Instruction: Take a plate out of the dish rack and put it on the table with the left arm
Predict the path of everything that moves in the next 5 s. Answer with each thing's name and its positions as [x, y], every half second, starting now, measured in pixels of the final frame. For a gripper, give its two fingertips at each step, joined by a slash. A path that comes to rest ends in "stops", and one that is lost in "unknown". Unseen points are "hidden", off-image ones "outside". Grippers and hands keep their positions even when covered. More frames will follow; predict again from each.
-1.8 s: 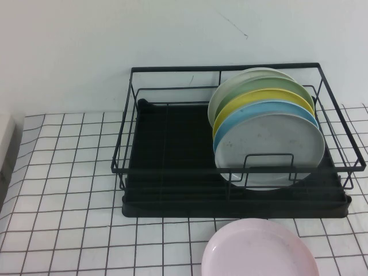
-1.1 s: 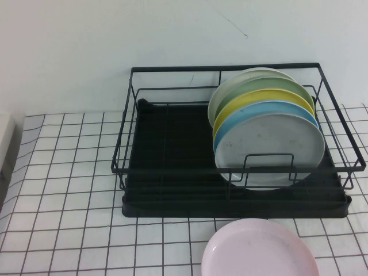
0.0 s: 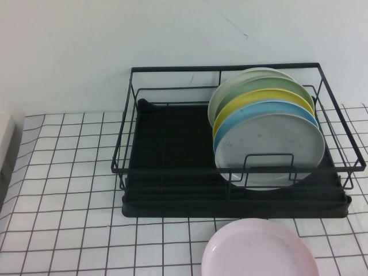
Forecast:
robot's left gripper: outside outside outside outside outside [53, 230]/[53, 230] [150, 137]/[150, 137] [226, 111]/[232, 128] [238, 109]/[242, 126] [245, 114]/[249, 130] [251, 120]/[253, 126]

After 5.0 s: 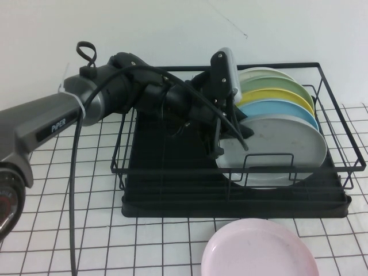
grey plate: [271, 151] [277, 141] [284, 132] [282, 247] [271, 256] [268, 261] [266, 267] stops
robot's left gripper: [251, 120]/[253, 127] [256, 77]/[259, 83] [256, 72]/[260, 75] [264, 214]/[269, 217] [254, 217]/[258, 220] [246, 216]/[258, 225] [226, 191]/[250, 212] [222, 164]/[222, 165] [167, 203]/[167, 203] [145, 189]/[145, 189] [4, 221]/[4, 221]

